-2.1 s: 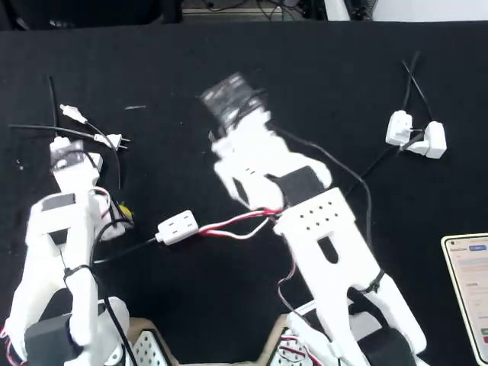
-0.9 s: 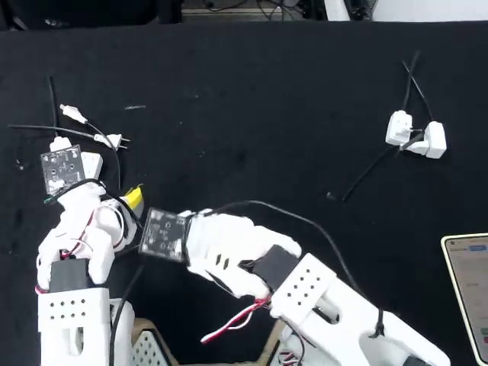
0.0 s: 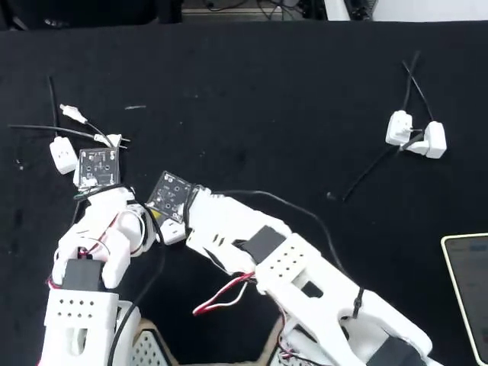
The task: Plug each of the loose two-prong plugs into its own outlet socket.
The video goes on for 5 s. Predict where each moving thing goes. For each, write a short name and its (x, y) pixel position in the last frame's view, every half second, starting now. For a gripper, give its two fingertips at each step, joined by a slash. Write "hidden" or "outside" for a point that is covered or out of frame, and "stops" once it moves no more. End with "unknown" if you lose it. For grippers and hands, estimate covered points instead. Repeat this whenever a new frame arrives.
white two-prong plug with black cord: hidden (176, 217) (175, 213) (179, 212) (207, 215) (237, 224) hidden hidden hidden (240, 230) (240, 227)
right gripper: (176, 224)/(183, 213) (179, 225)/(186, 214) (177, 224)/(185, 213) (183, 222)/(190, 211) (215, 223)/(219, 212) (244, 231)/(244, 220) (235, 235)/(238, 225) (226, 239)/(232, 229) (231, 244)/(236, 233) (244, 237)/(249, 226) (242, 235)/(249, 224)

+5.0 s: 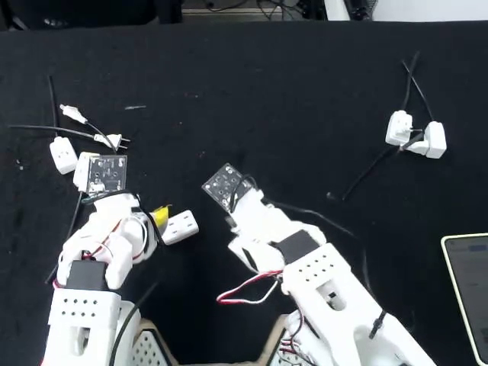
white two-prong plug with black cord: (240, 227) (243, 239) (243, 240) (242, 239) (241, 238) (241, 237) hidden hidden hidden hidden (180, 213)
left gripper: (169, 206)/(124, 199) (169, 204)/(124, 197) (169, 204)/(124, 197) (169, 204)/(124, 197) (169, 204)/(124, 197) (169, 204)/(124, 198) (169, 205)/(124, 199) (166, 204)/(121, 199) (162, 203)/(118, 199) (159, 202)/(114, 198) (153, 199)/(108, 196)
right gripper: (242, 235)/(249, 224) (246, 247)/(252, 236) (246, 248)/(252, 237) (245, 246)/(250, 236) (244, 245)/(249, 234) (243, 244)/(248, 233) (242, 244)/(247, 233) (234, 242)/(239, 231) (221, 238)/(226, 228) (207, 235)/(213, 224) (186, 225)/(193, 214)

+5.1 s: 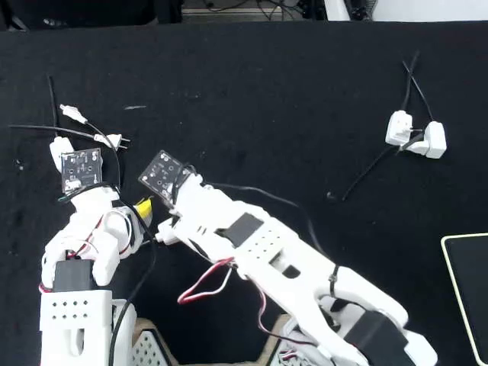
left gripper: (151, 198)/(106, 196) (157, 193)/(111, 189) (160, 196)/(117, 190) (163, 203)/(123, 195) (163, 202)/(123, 194) (163, 198)/(123, 194) (164, 195)/(123, 194) (160, 191)/(118, 194) (151, 187)/(109, 193) (144, 184)/(101, 191) (164, 187)/(122, 190)
right gripper: (181, 222)/(188, 211) (180, 219)/(186, 208) (176, 222)/(183, 211) (173, 227)/(180, 216) (173, 230)/(181, 218) (173, 230)/(182, 218) (173, 229)/(183, 218) (174, 227)/(184, 216) (174, 223)/(185, 213) (175, 221)/(186, 210) (172, 227)/(183, 216)

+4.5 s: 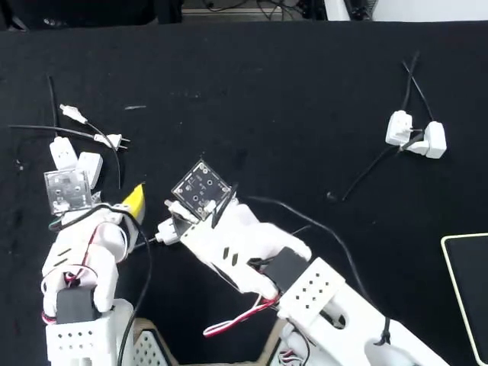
white two-prong plug with black cord: (181, 211) (178, 218) (183, 215) (192, 209) (198, 205) hidden hidden hidden hidden hidden hidden
left gripper: (143, 184)/(100, 191) (162, 187)/(120, 190) (159, 196)/(117, 196) (150, 206)/(109, 204) (144, 217)/(103, 213) (146, 232)/(105, 225) (146, 231)/(105, 224) (134, 228)/(94, 225) (92, 218)/(55, 230) (90, 215)/(53, 229) (89, 214)/(52, 228)
right gripper: (175, 220)/(186, 210) (172, 227)/(183, 216) (178, 224)/(189, 213) (187, 218)/(198, 208) (194, 211)/(204, 201) (194, 202)/(202, 193) (192, 208)/(201, 199) (192, 209)/(201, 200) (192, 210)/(200, 201) stops

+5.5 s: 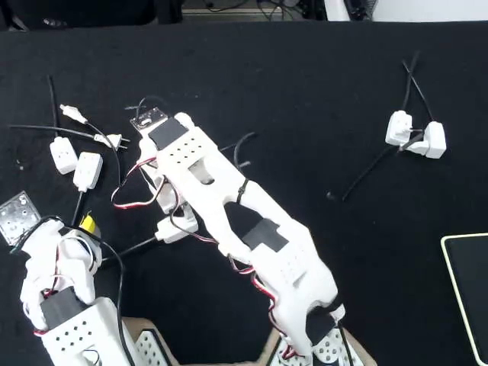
white outlet socket with black cord: (176, 227) (177, 228) (178, 229) (183, 227) (183, 227) (183, 227) (183, 227) (182, 227) (182, 227) (183, 227) (187, 227)
right gripper: (186, 209)/(194, 200) (187, 211)/(195, 202) (189, 214)/(198, 205) (207, 209)/(216, 200) (225, 227)/(233, 218) (224, 226)/(233, 217) (204, 215)/(213, 206) (194, 214)/(202, 205) (194, 214)/(202, 205) (196, 212)/(204, 203) (201, 211)/(210, 202)

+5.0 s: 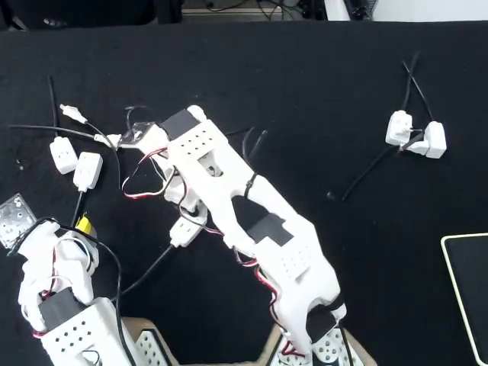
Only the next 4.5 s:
white outlet socket with black cord: (187, 227) (183, 237) (181, 246) (191, 236) (191, 236) (192, 232) (192, 218) (192, 210) (183, 208) (172, 205)
left gripper: (85, 216)/(47, 230) (85, 216)/(47, 230) (86, 215)/(48, 230) (136, 222)/(97, 223) (175, 245)/(136, 232) (187, 247)/(151, 233) (183, 227)/(147, 216) (190, 242)/(157, 230) (178, 257)/(151, 245) (159, 229)/(134, 223)
right gripper: (201, 211)/(210, 202) (196, 221)/(204, 212) (193, 229)/(201, 220) (222, 198)/(230, 189) (254, 190)/(261, 181) (280, 204)/(288, 194) (290, 222)/(298, 213) (291, 230)/(298, 220) stops

